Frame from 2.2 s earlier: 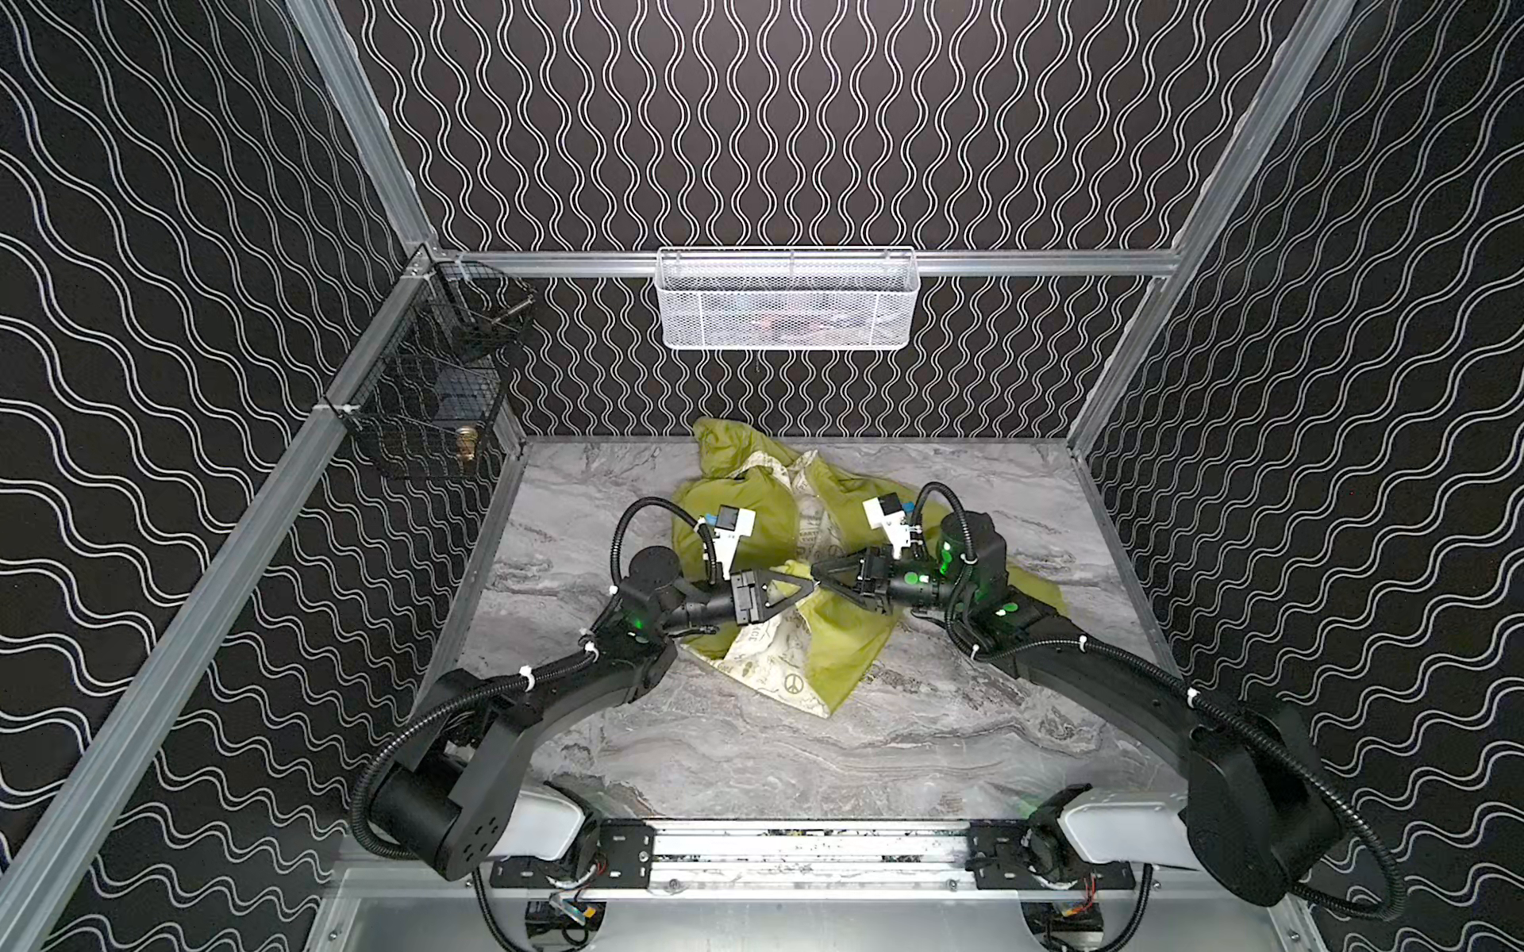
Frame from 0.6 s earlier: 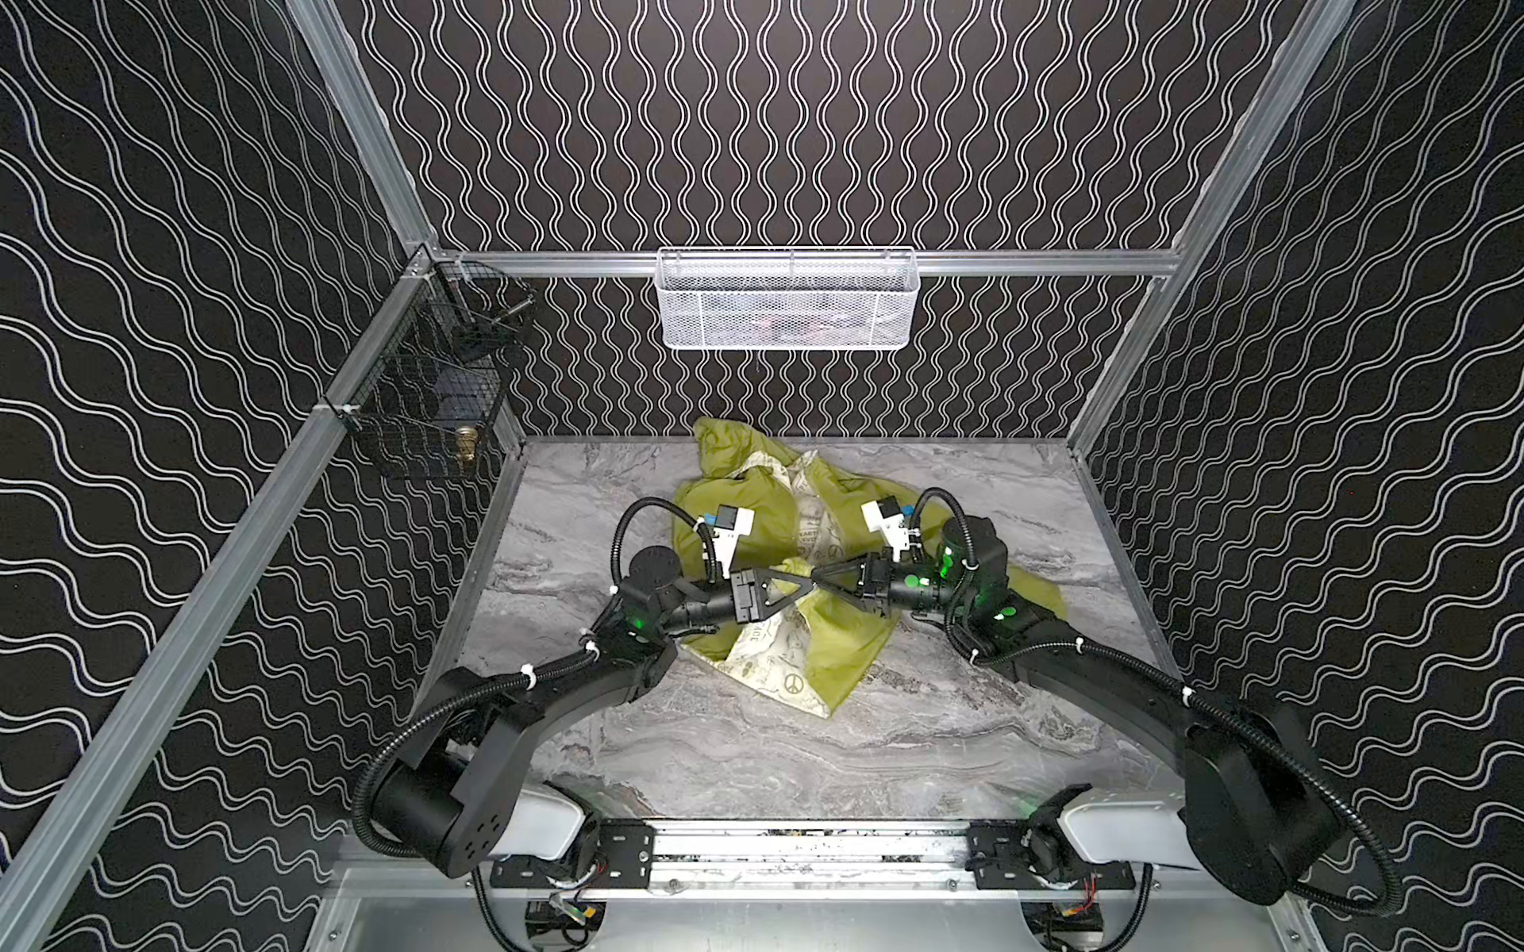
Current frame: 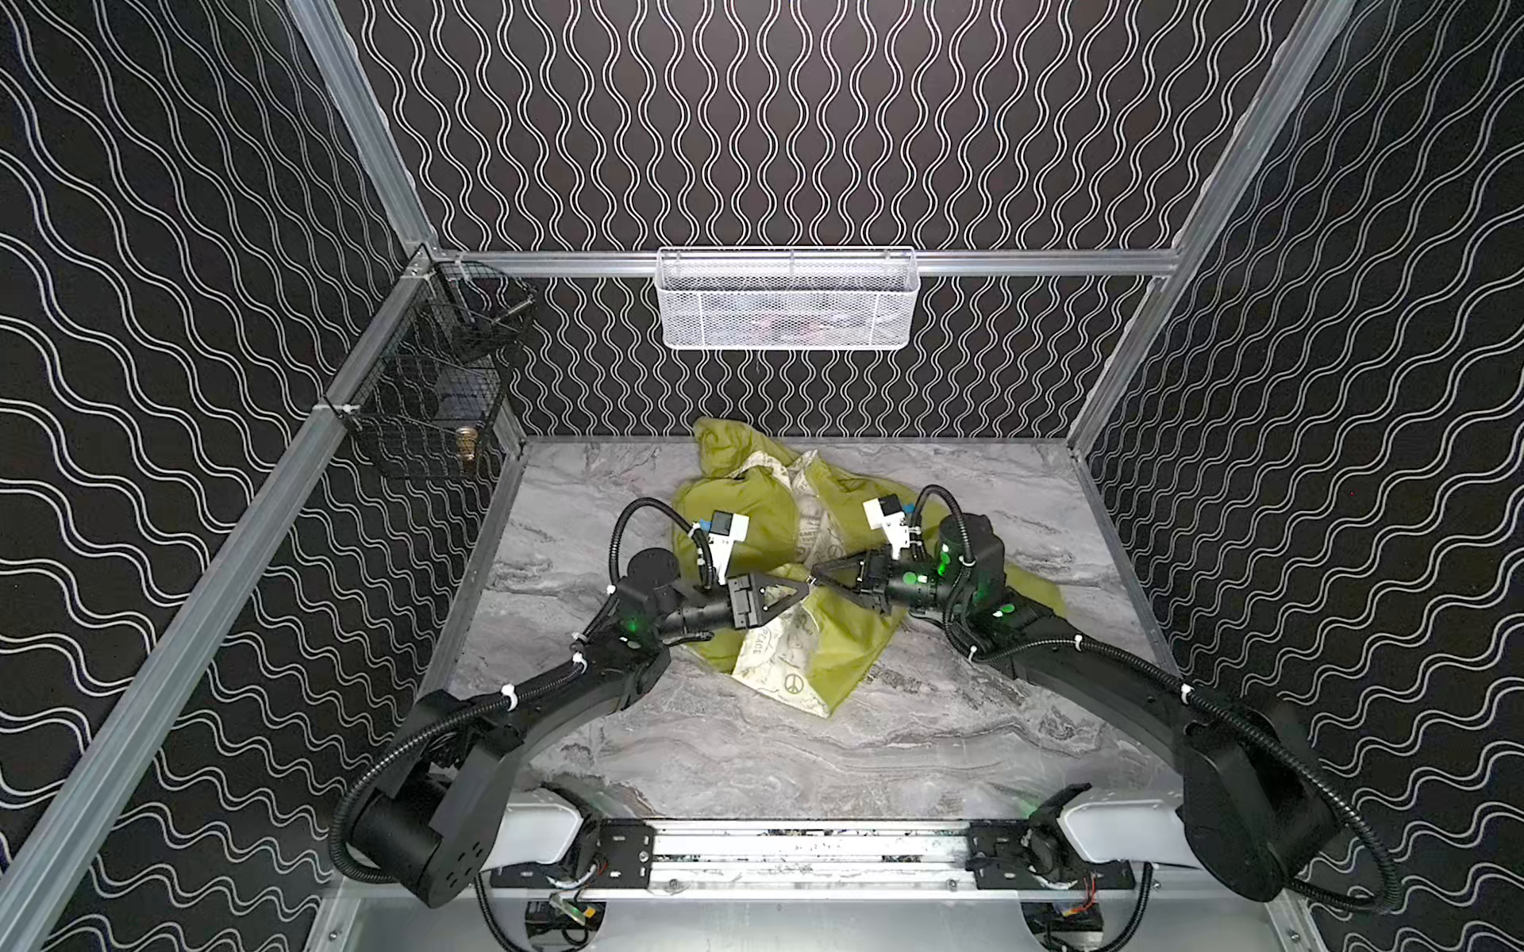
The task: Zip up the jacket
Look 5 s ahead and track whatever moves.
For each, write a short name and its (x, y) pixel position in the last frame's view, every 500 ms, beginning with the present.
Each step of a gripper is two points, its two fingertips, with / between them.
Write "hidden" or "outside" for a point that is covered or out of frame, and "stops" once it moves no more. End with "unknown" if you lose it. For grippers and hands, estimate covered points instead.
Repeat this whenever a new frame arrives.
green jacket: (824, 557) (824, 557) (824, 557) (824, 557) (824, 557) (823, 558) (821, 561) (819, 564) (772, 568) (738, 577) (721, 583)
robot's left gripper: (801, 589)/(807, 588) (809, 603)/(817, 602) (816, 606)/(816, 606) (810, 612)/(813, 612) (808, 592)/(812, 590) (805, 591)/(805, 591) (773, 610)/(774, 610) (734, 619)/(734, 619) (706, 579)/(706, 579) (695, 552)/(696, 552) (688, 563)/(689, 562)
robot's right gripper: (813, 571)/(813, 571) (811, 570)/(811, 570) (812, 569)/(812, 569) (823, 567)/(823, 567) (821, 570)/(821, 570) (825, 564)/(826, 565) (989, 567)/(1017, 593) (1001, 597)/(1019, 616) (850, 624)/(865, 636) (703, 644)/(729, 651) (811, 526)/(845, 533)

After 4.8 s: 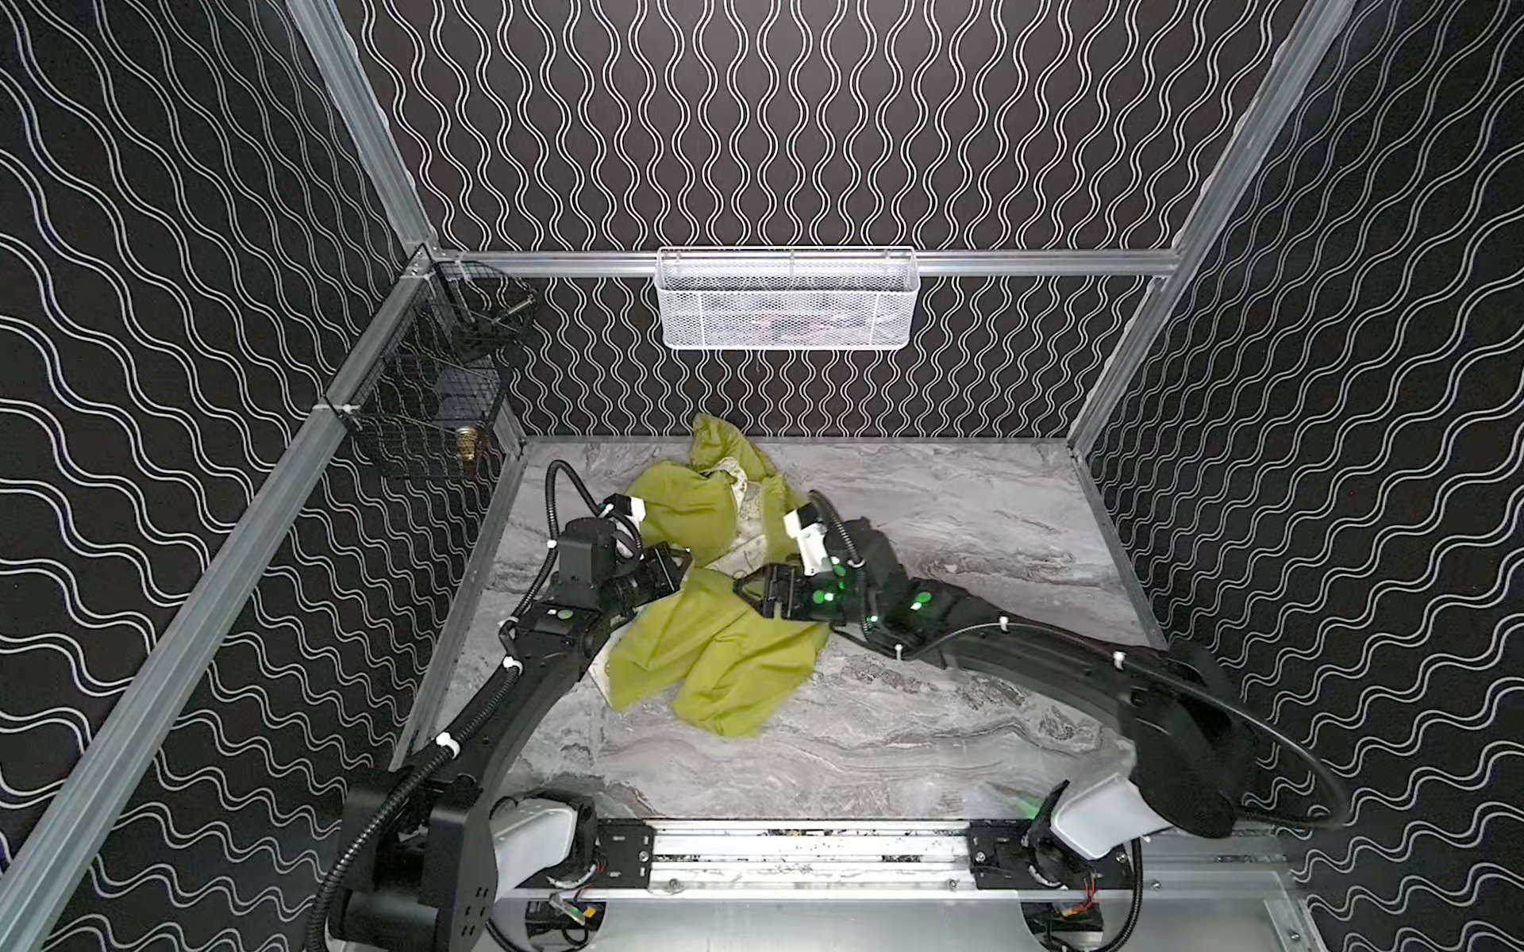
green jacket: (719, 583) (724, 584) (728, 585) (757, 590) (821, 600) (865, 610) (879, 619) stops
robot's left gripper: (689, 556)/(690, 556) (689, 576)/(690, 575) (689, 589)/(690, 589) (691, 589)/(692, 589) (700, 581)/(700, 581) (704, 571)/(705, 571) (706, 586)/(707, 586) stops
robot's right gripper: (734, 590)/(768, 590) (841, 496)/(873, 511) (802, 502)/(822, 519) (816, 519)/(816, 519) (934, 547)/(934, 548) (999, 603)/(1002, 607) (1016, 538)/(1034, 558) (940, 528)/(970, 546) (928, 526)/(956, 543) (942, 538)/(946, 541) (983, 501)/(984, 502)

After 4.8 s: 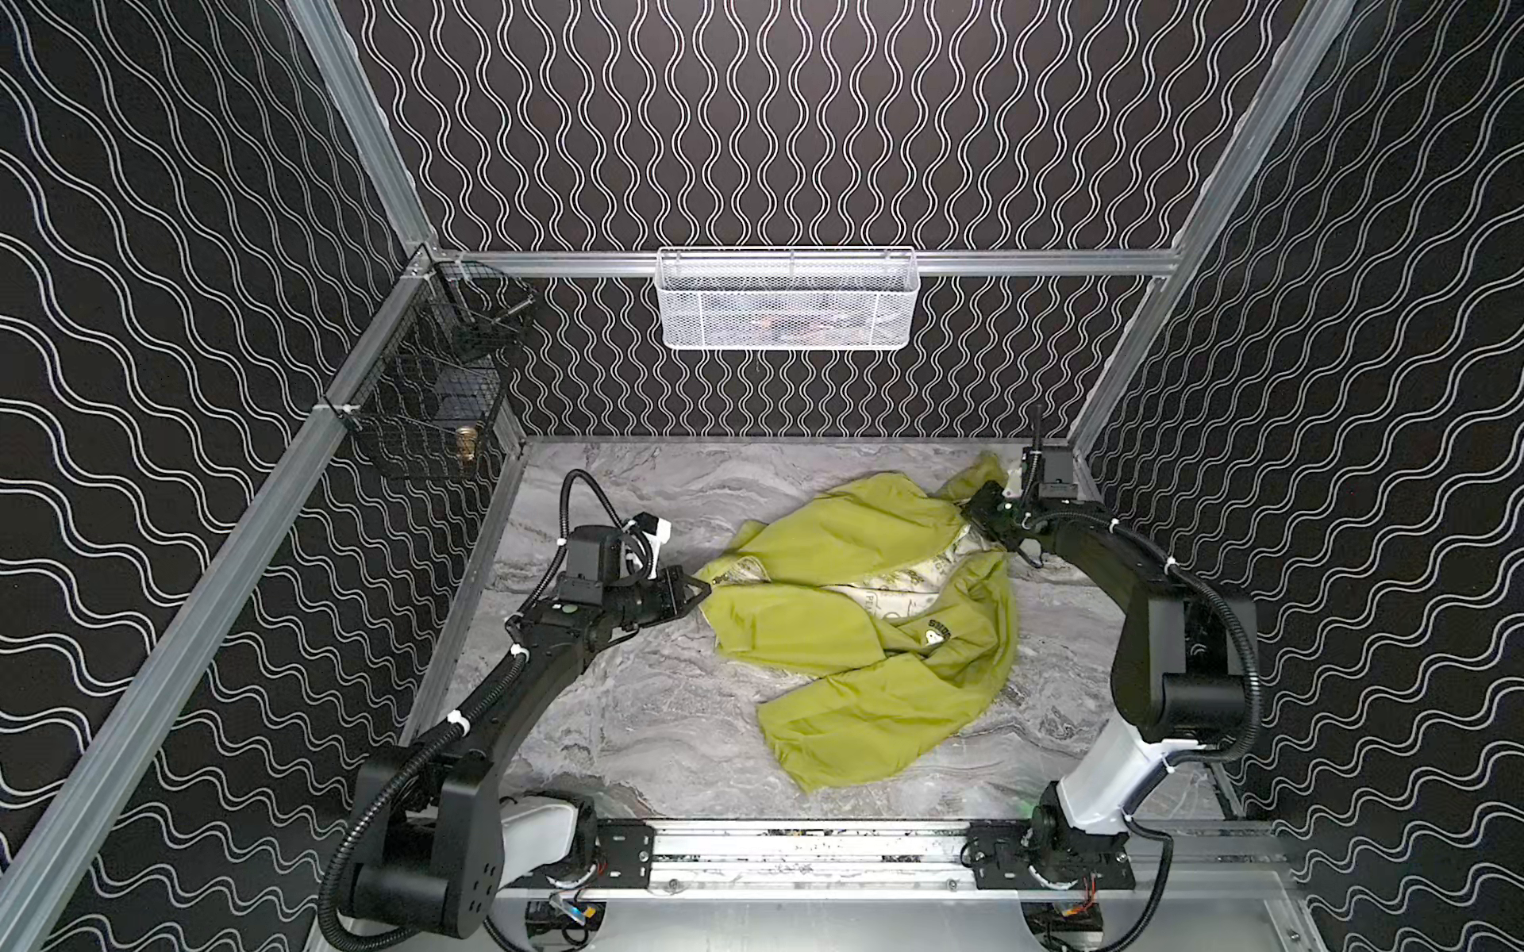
robot's right gripper: (964, 514)/(965, 515) (989, 494)/(990, 496) (992, 495)/(996, 498) (1020, 483)/(1037, 501) (976, 533)/(994, 548) (979, 560)/(980, 561) (1014, 525)/(1015, 525) (1034, 540)/(1034, 540) (1038, 526)/(1057, 549) (918, 495)/(937, 510) (782, 566)/(798, 576)

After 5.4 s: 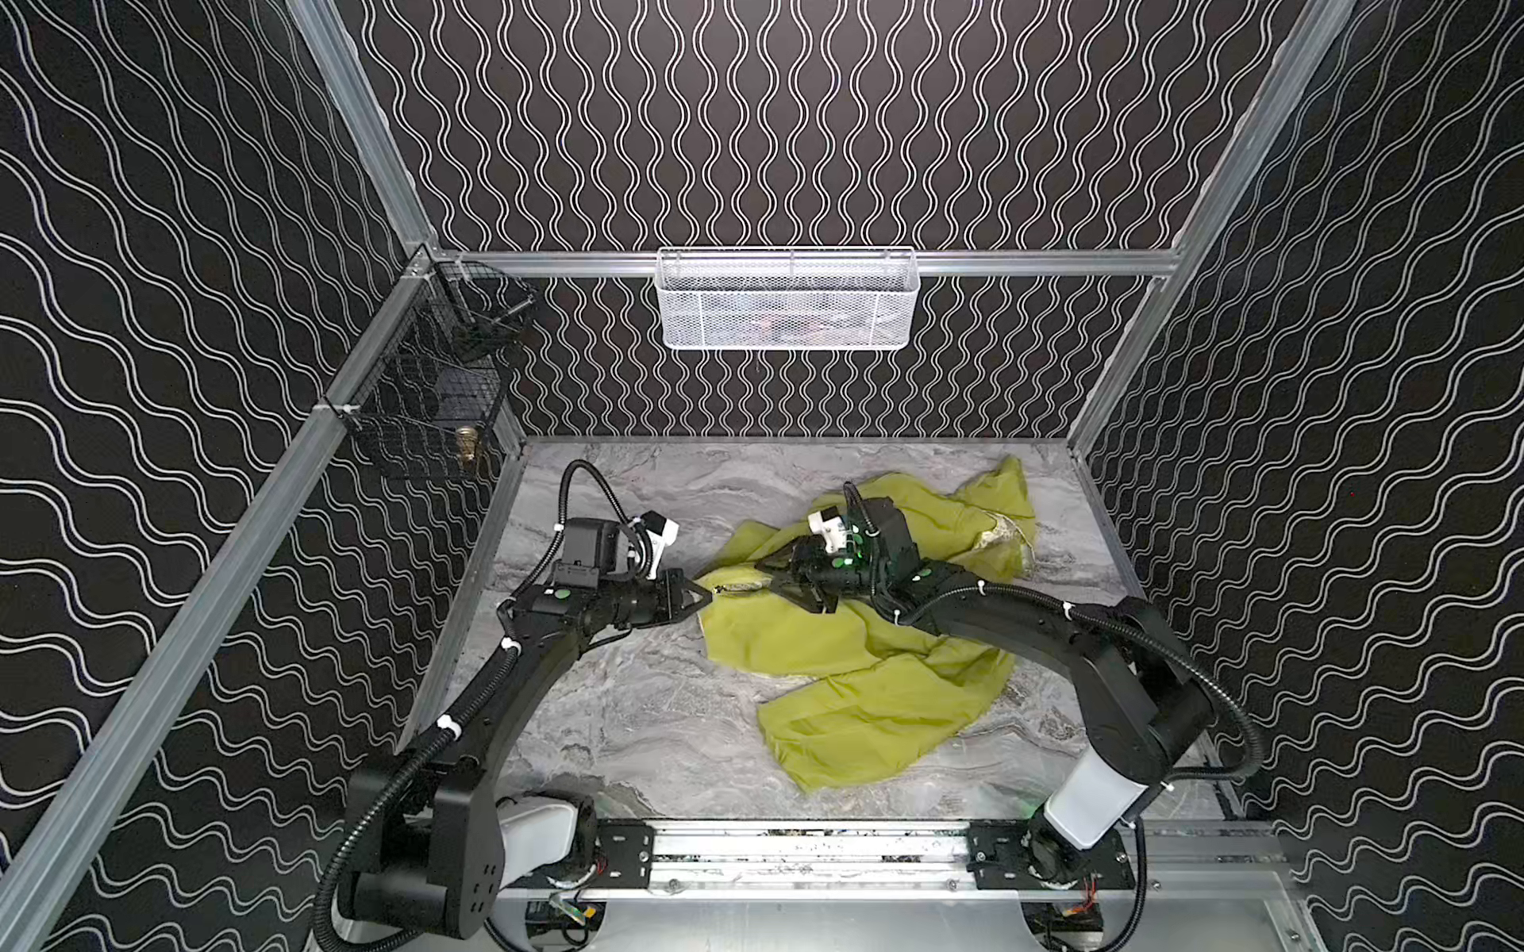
robot's left gripper: (710, 597)/(711, 597) (712, 597)/(712, 596) (709, 603)/(722, 598) (714, 592)/(725, 587) (723, 588)/(724, 588) (729, 584)/(731, 583) (735, 576)/(735, 575) stops
robot's right gripper: (757, 565)/(770, 584) (745, 569)/(749, 576) (744, 570)/(744, 570) (740, 568)/(741, 569) (741, 570)/(741, 570) (750, 567)/(763, 585) (750, 568)/(760, 580) (744, 566)/(749, 576) stops

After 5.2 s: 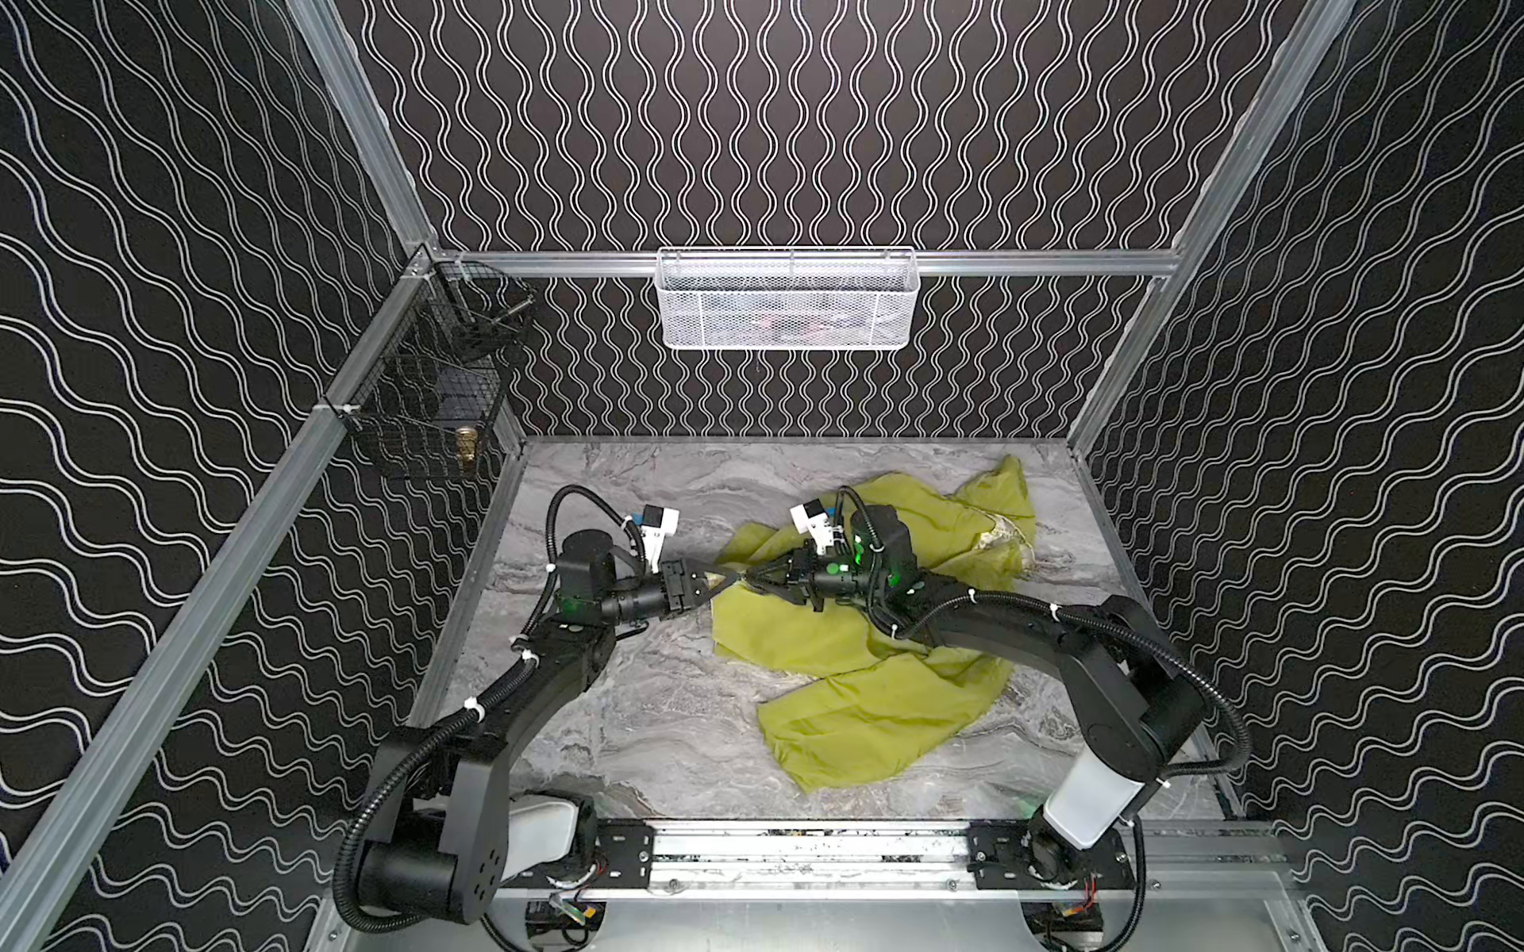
robot's left gripper: (731, 579)/(736, 575) (730, 578)/(730, 578) (726, 584)/(726, 583) (722, 582)/(722, 582) (716, 584)/(717, 584) (711, 587)/(711, 586) stops
robot's right gripper: (748, 575)/(748, 575) (752, 571)/(752, 571) (759, 573)/(759, 573) (766, 571)/(766, 571) (776, 570)/(776, 570) (786, 567)/(786, 567) (797, 563)/(798, 563) (815, 556)/(815, 556) (833, 551)/(833, 551) (850, 553)/(850, 553) (864, 553)/(864, 553)

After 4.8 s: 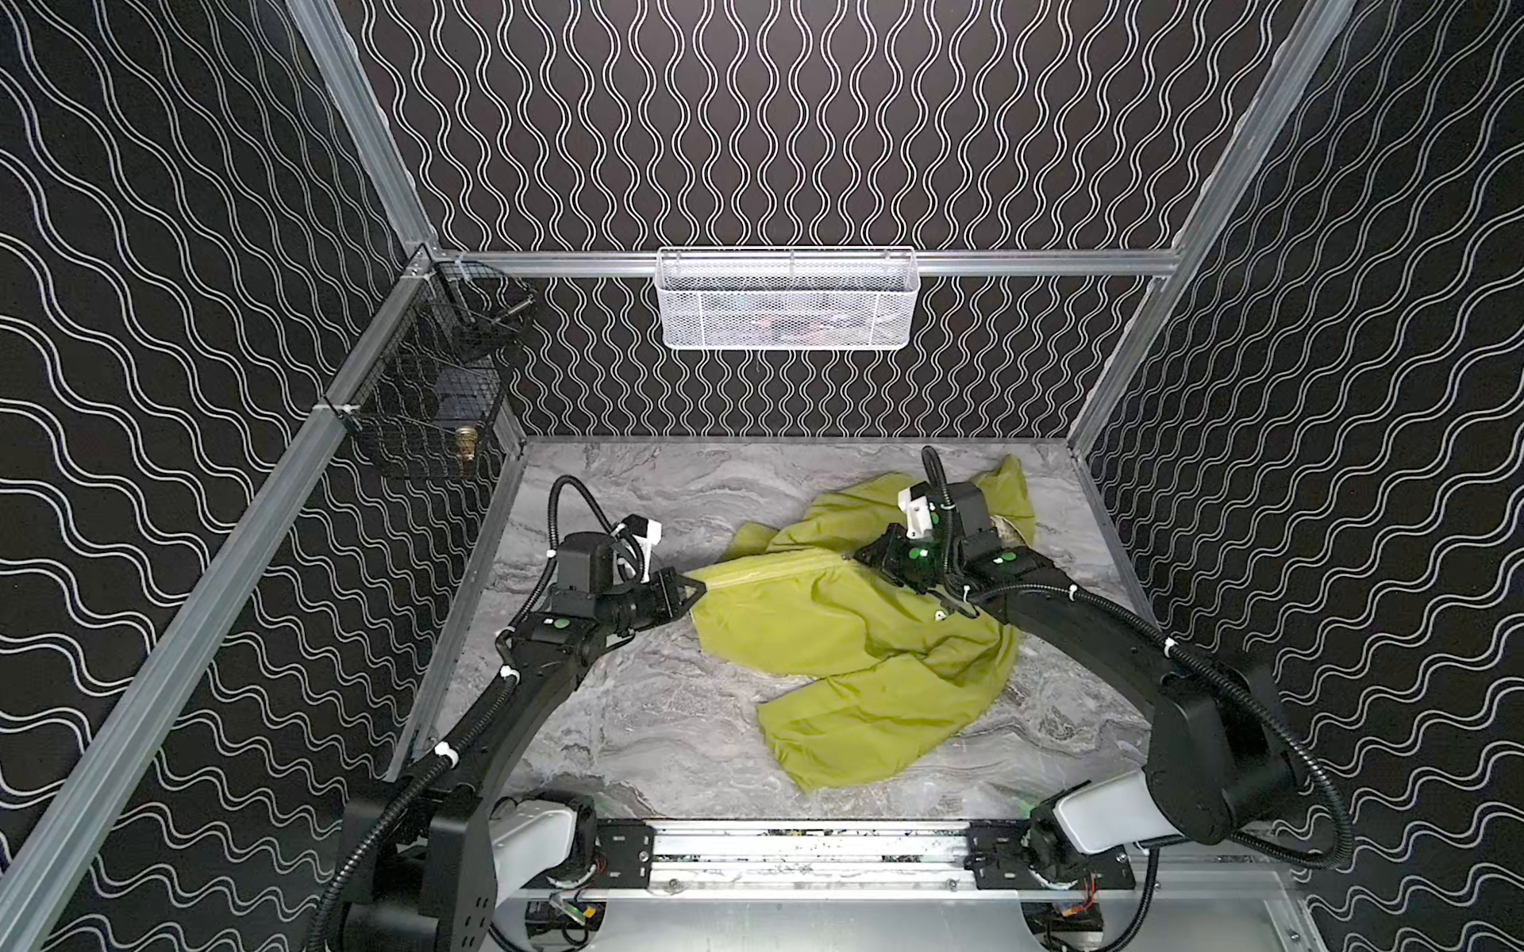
robot's right gripper: (856, 554)/(857, 554) (872, 551)/(872, 551) (886, 553)/(886, 553) (902, 553)/(902, 553) (921, 550)/(921, 550) (939, 548)/(939, 549) (954, 550)/(954, 551) (970, 549)/(970, 549) (979, 547)/(979, 547) (1002, 541)/(1002, 541) (1016, 544)/(1016, 544)

